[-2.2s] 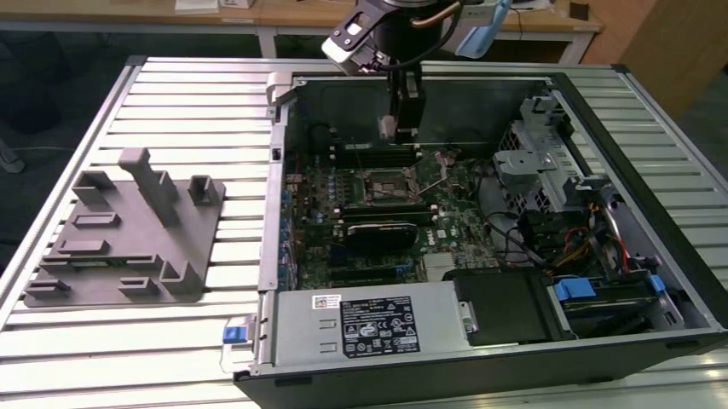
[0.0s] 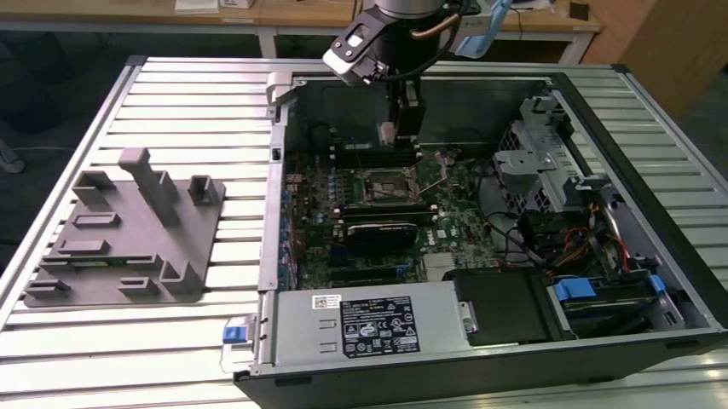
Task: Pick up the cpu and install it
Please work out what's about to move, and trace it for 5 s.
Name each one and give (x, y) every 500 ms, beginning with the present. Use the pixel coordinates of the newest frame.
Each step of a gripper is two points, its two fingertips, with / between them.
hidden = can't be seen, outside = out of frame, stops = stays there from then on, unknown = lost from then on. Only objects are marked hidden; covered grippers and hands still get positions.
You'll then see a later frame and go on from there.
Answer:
gripper: (401, 148)/(396, 127) (400, 149)/(396, 128) (400, 151)/(396, 129) (400, 152)/(395, 131) (400, 153)/(395, 132) (399, 155)/(395, 134) (399, 156)/(395, 135) (399, 157)/(394, 136) stops

